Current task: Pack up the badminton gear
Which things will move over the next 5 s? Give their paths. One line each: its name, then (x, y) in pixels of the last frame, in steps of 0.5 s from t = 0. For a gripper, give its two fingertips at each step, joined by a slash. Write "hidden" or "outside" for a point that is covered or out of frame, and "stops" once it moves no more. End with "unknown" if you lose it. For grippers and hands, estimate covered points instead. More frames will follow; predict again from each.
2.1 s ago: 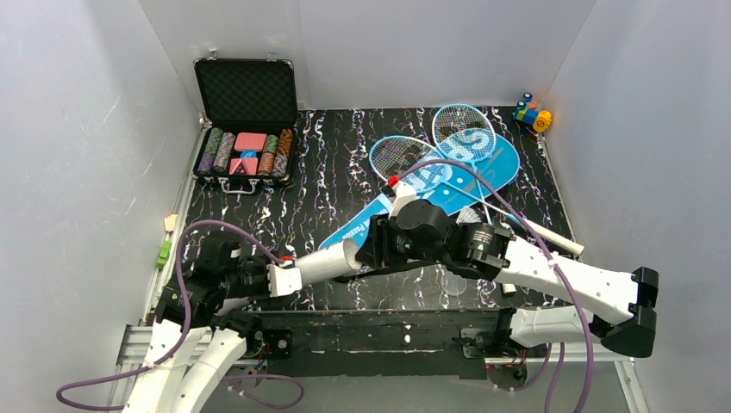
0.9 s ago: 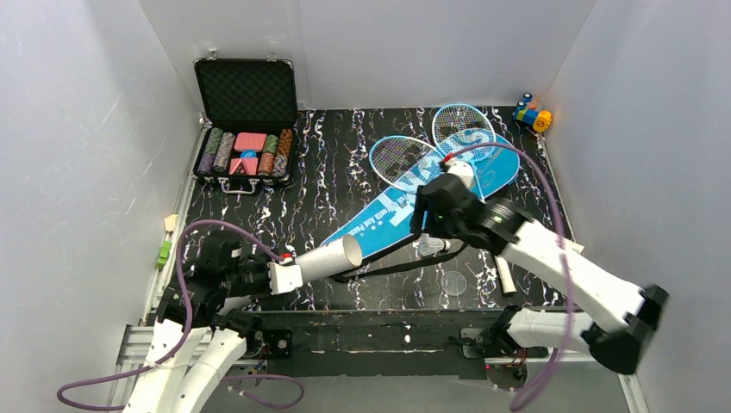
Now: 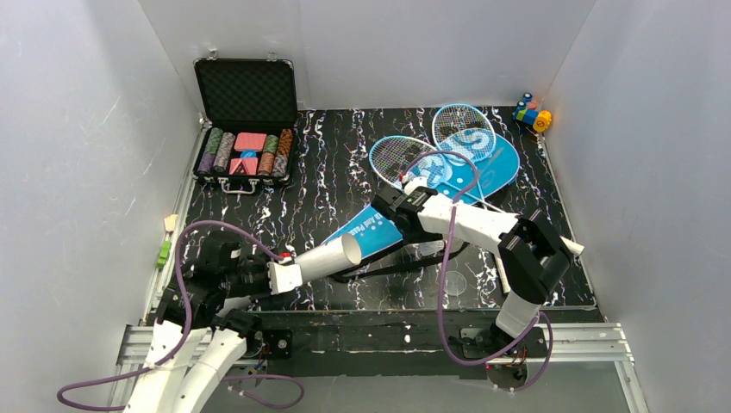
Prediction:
white shuttlecock: (429, 245) (428, 243) (421, 233) (407, 240) (390, 242) (372, 243) (355, 245) hidden hidden hidden hidden
robot's right gripper: (419, 238)/(437, 236) (430, 243)/(437, 242) (435, 227)/(435, 227) (410, 239)/(410, 239) (380, 242)/(380, 242) (362, 247)/(366, 246) (360, 252)/(370, 249) (337, 258)/(351, 254) (382, 224)/(399, 220) (455, 190)/(476, 202) (463, 194)/(484, 206)

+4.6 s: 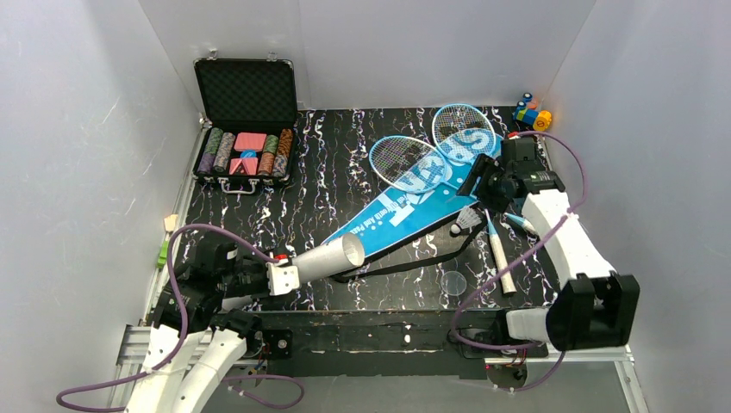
white shuttlecock: (466, 220) (466, 220) (466, 220) (464, 225) (462, 229) (439, 232) (404, 235) (370, 238) (355, 242) (352, 245) (350, 246)
robot's right gripper: (458, 191)/(479, 203) (463, 194)/(484, 206) (460, 198)/(479, 208) (461, 211)/(475, 219) (458, 219)/(469, 226) (457, 218)/(457, 218) (422, 217)/(422, 217) (380, 228)/(380, 228) (362, 236)/(362, 236) (348, 239)/(357, 238) (372, 230)/(383, 230)

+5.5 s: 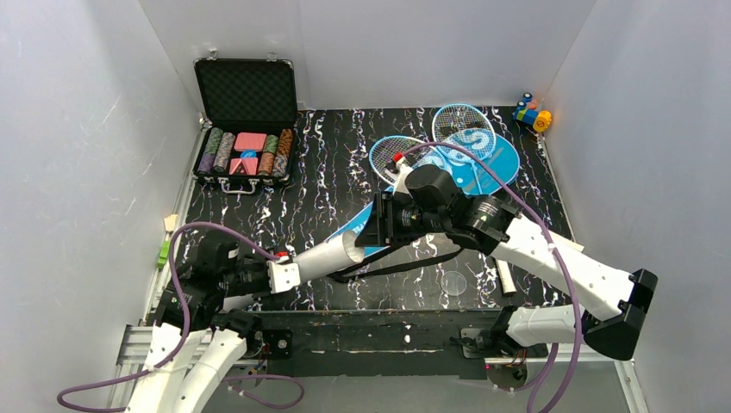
clear round tube lid: (455, 283) (455, 283) (455, 283) (455, 283) (455, 283) (454, 284) (446, 280) (406, 251) (386, 253) (387, 247) (391, 236)
robot's right gripper: (356, 242)/(370, 242) (344, 253)/(358, 252) (391, 225)/(412, 228) (432, 280)/(456, 288) (434, 282)/(453, 288) (437, 282)/(445, 285) (432, 268)/(432, 268) (394, 243)/(394, 243) (380, 245)/(380, 245) (379, 233)/(379, 233) (384, 223)/(384, 223)

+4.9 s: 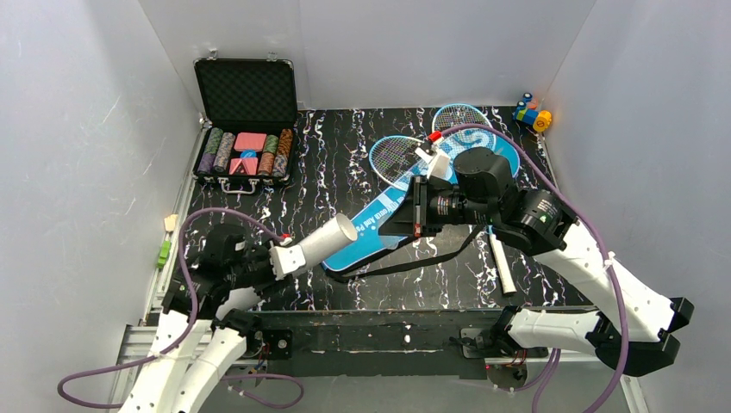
clear round tube lid: (389, 238) (394, 230) (392, 235) (389, 240) (382, 241) (374, 242) (355, 240) (348, 241) stops
robot's right gripper: (382, 229)/(382, 229) (387, 221)/(387, 221) (385, 225)/(385, 225) (382, 232)/(382, 232) (376, 234)/(376, 234) (368, 234)/(368, 234) (350, 238)/(350, 238) (345, 239)/(345, 239) stops

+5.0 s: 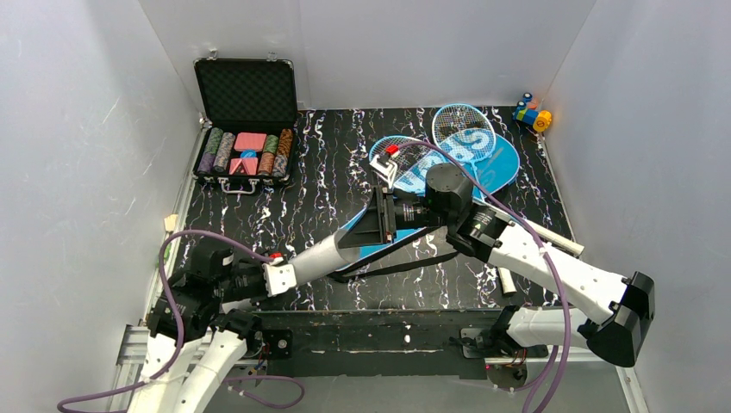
white shuttlecock tube: (284, 274) (284, 275) (284, 276) (284, 274) (289, 265) (286, 252) (283, 244) (283, 240) stops
clear round tube lid: (346, 245) (345, 246) (345, 250) (344, 245) (345, 228) (341, 203) (336, 190) (333, 189) (330, 188) (330, 188) hidden
robot's left gripper: (290, 267)/(294, 285) (289, 267)/(293, 286) (288, 268)/(292, 287) (289, 266)/(293, 285) (291, 259)/(296, 276) (288, 244)/(296, 257) (279, 225)/(289, 235) (278, 221)/(294, 236) (277, 203)/(299, 224) (312, 217)/(328, 243) (342, 227)/(352, 255)
robot's right gripper: (339, 242)/(342, 243) (344, 244)/(346, 244) (339, 248)/(340, 248) (343, 250)/(346, 249) (378, 224)/(389, 223) (406, 216)/(425, 223) (419, 229)/(442, 240) (424, 226)/(448, 239) (429, 225)/(453, 240) (432, 224)/(455, 239) (433, 216)/(456, 231)

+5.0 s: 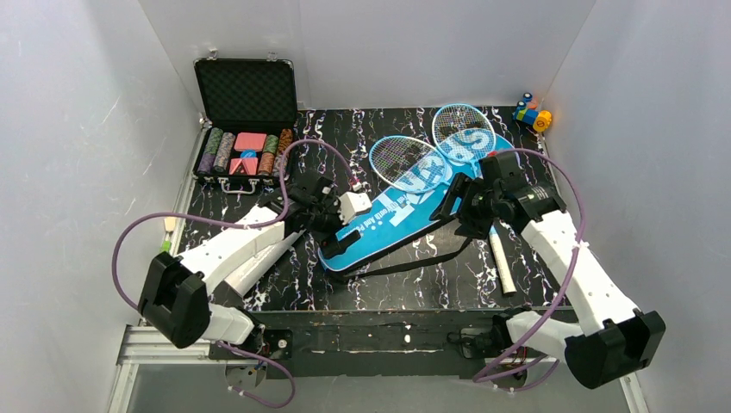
blue racket bag: (420, 203) (420, 203) (420, 203) (416, 205) (407, 208) stops
blue badminton racket: (461, 189) (461, 189) (461, 189) (459, 192) (453, 199) stops
blue badminton racket: (477, 186) (477, 186) (477, 186) (474, 189) (467, 195) stops
robot's left gripper: (332, 222)/(344, 251) (352, 236)/(359, 263) (351, 247)/(355, 265) (350, 259)/(350, 259) (336, 265)/(337, 271) (331, 267)/(333, 278) (339, 265)/(340, 278) (345, 259)/(347, 271) (346, 253)/(347, 266) stops
robot's right gripper: (433, 216)/(456, 232) (439, 215)/(462, 231) (443, 219)/(466, 235) (441, 223)/(462, 238) (428, 219)/(450, 233) (426, 199)/(453, 213) (440, 191)/(469, 196) (453, 189)/(482, 192) (442, 201)/(471, 199) (445, 205)/(471, 202) (452, 195)/(479, 193)

